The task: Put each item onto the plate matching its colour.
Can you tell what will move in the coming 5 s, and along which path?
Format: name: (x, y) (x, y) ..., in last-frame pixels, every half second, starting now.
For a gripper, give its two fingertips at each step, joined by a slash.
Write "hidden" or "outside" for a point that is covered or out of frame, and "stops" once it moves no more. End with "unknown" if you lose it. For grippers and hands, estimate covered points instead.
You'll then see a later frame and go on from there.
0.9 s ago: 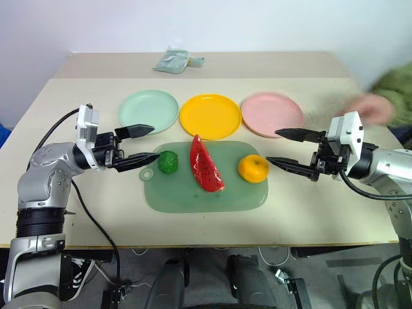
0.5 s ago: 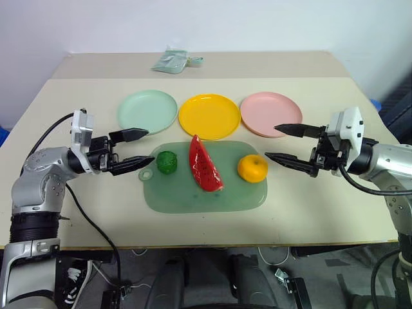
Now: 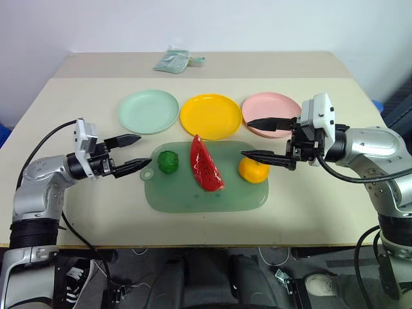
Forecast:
green lime: (168, 162) (168, 162) (167, 159) (163, 144) (158, 129) (150, 120) (148, 119) stops
left gripper: (142, 137)/(153, 160) (159, 142)/(169, 165) (169, 143)/(179, 164) (153, 126)/(168, 138) (136, 108)/(157, 113) (142, 94)/(160, 102) (158, 113)/(167, 132) (158, 132)/(162, 153) (155, 135)/(158, 159) (155, 137)/(158, 161) (156, 137)/(158, 162)
right gripper: (246, 124)/(240, 152) (241, 125)/(234, 161) (237, 125)/(230, 165) (236, 117)/(225, 154) (235, 109)/(220, 143) (238, 102)/(220, 133) (240, 101)/(221, 130) (230, 97)/(208, 118) (222, 104)/(198, 118) (208, 127)/(186, 139) (205, 130)/(182, 142)

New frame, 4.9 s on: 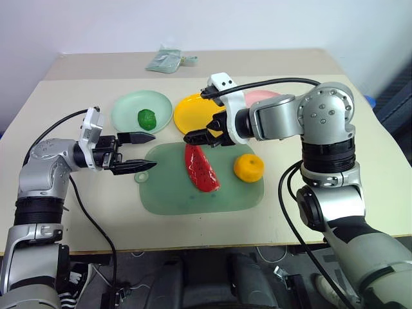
red watermelon slice: (200, 166) (200, 166) (200, 166) (201, 162) (240, 118) (263, 98) (261, 103) (259, 109) stops
yellow-orange tangerine: (248, 168) (248, 168) (248, 168) (248, 168) (247, 168) (247, 168) (248, 168) (250, 169) (234, 142) (213, 113) (215, 116)
left gripper: (156, 138)/(158, 163) (156, 135)/(158, 161) (156, 136)/(157, 163) (156, 136)/(157, 163) (161, 121)/(169, 146) (165, 114)/(177, 138) (166, 122)/(175, 147) (166, 129)/(173, 157) (163, 126)/(172, 153) (157, 117)/(171, 142) (149, 124)/(165, 149)
right gripper: (206, 127)/(183, 138) (200, 142)/(178, 155) (202, 153)/(187, 167) (205, 152)/(194, 162) (244, 110)/(237, 117) (264, 100)/(258, 108) (257, 123)/(250, 135) (249, 145)/(242, 163) (232, 129)/(222, 146) (210, 105)/(200, 116) (231, 105)/(217, 127)

